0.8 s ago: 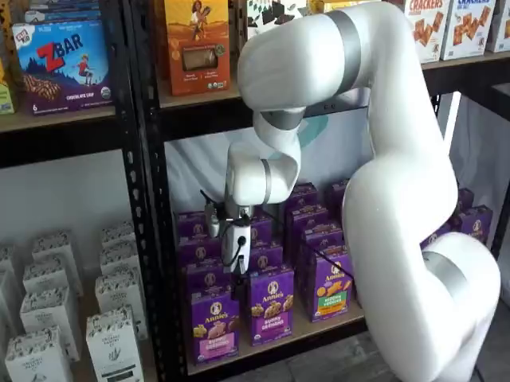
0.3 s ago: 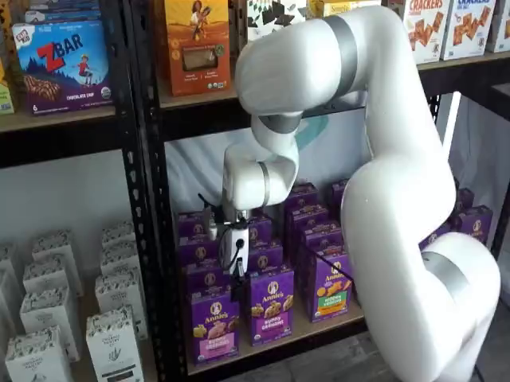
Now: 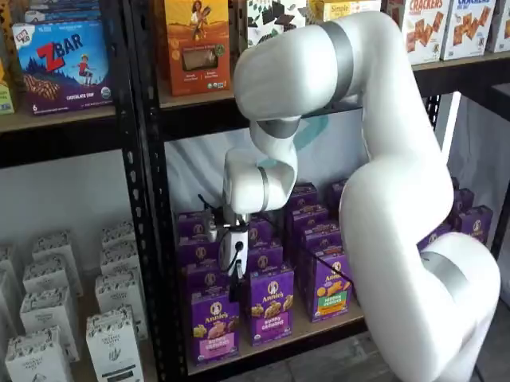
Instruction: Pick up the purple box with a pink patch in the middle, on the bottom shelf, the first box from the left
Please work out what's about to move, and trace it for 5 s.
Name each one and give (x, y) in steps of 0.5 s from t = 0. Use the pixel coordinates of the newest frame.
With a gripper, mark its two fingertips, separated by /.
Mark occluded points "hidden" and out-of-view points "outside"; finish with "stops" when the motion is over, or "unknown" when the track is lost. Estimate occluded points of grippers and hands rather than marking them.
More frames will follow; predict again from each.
robot gripper: (234, 301)/(226, 282) (234, 304)/(226, 285) (234, 306)/(226, 287) (234, 310)/(226, 290) (233, 314)/(224, 294) (230, 318)/(221, 298) (228, 321)/(219, 301) (228, 322)/(219, 302) (227, 322)/(219, 304) (225, 322)/(220, 309) (225, 321)/(220, 310)

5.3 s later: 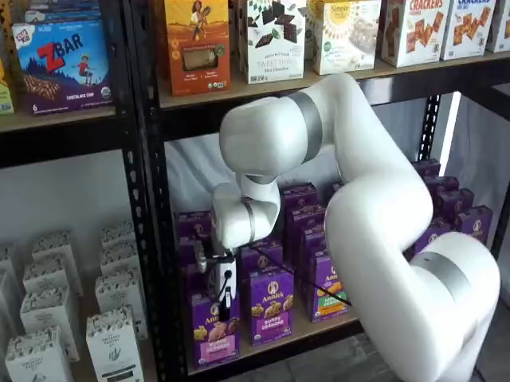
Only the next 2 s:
purple box with pink patch: (215, 329) (216, 329) (217, 328) (220, 324) (225, 318)
robot gripper: (225, 321)/(221, 311) (225, 321)/(221, 311) (226, 319)/(222, 310) (229, 315)/(225, 306) (234, 309)/(230, 299)

